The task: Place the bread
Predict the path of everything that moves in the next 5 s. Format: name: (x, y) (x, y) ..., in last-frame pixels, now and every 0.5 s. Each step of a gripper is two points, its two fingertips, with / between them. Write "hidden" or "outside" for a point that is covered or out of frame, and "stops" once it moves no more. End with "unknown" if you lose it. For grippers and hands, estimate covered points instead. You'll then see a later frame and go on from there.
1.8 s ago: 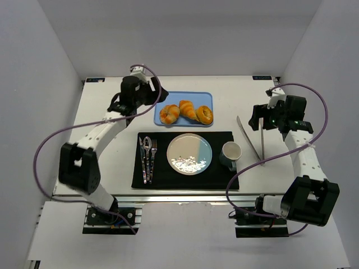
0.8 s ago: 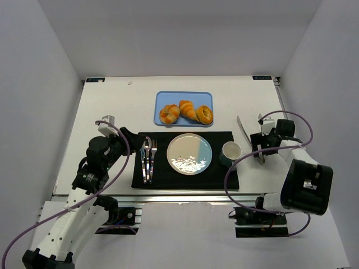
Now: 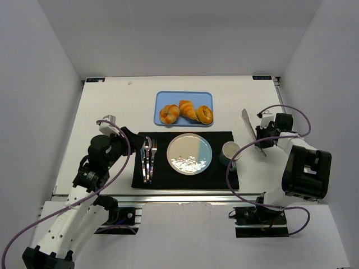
metal tongs: (254, 132) (232, 101) (221, 112) (219, 120) (219, 116) (219, 117) (219, 119) (208, 128) (202, 144) (204, 135) (206, 118)
golden bagel: (205, 115) (205, 115) (205, 115) (205, 115) (205, 115) (205, 115) (205, 114) (190, 121) (182, 143) (180, 152) (179, 152)
robot's left gripper: (135, 138)/(145, 136) (135, 138)/(144, 136) (132, 139)/(141, 137) (131, 140)/(140, 138) stops
robot's right gripper: (257, 144)/(258, 143) (239, 111)/(245, 107) (228, 121)/(232, 117) (227, 129)/(231, 126) (228, 126)/(232, 122) (227, 126)/(233, 121) (226, 129)/(230, 126) (225, 126)/(228, 121) (218, 152)/(219, 147) (216, 152)/(218, 144) (217, 118)/(223, 113)

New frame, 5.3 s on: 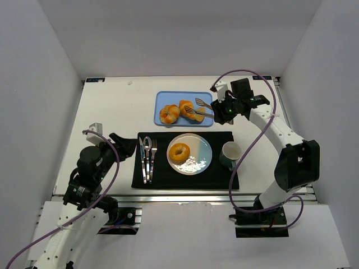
metal tongs: (207, 111) (207, 112) (210, 116) (217, 114) (216, 133) (216, 143) (215, 137) (204, 116) (195, 113) (195, 111) (202, 113)
striped croissant: (188, 110) (188, 110) (190, 110) (194, 111) (189, 130) (188, 142) (192, 146) stops
robot's right gripper: (215, 120)/(222, 115) (215, 122)/(221, 117) (215, 125)/(218, 123) (224, 117)/(227, 114) (226, 140)/(229, 137) (229, 150)/(231, 147) (228, 148)/(233, 141) (212, 123)/(217, 119) (200, 119)/(207, 117) (202, 121)/(202, 121) (214, 118)/(216, 116)

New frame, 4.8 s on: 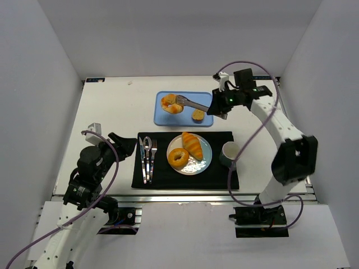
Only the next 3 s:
metal tongs: (199, 106) (207, 127) (212, 142) (211, 141) (247, 117) (257, 129) (259, 138)
round twisted bread roll: (172, 104) (181, 127) (187, 144) stops
robot's left gripper: (126, 142)/(135, 138) (128, 140)/(136, 137) (128, 140)/(136, 137) (128, 140)/(136, 137) (128, 140)/(137, 137) (139, 138)/(147, 136) (148, 140)/(156, 138)
robot's right gripper: (207, 113)/(210, 112) (228, 146)/(230, 142) (229, 148)/(230, 144) (227, 151)/(231, 141) (246, 121)/(248, 119) (259, 148)/(269, 148) (265, 137)/(282, 135)

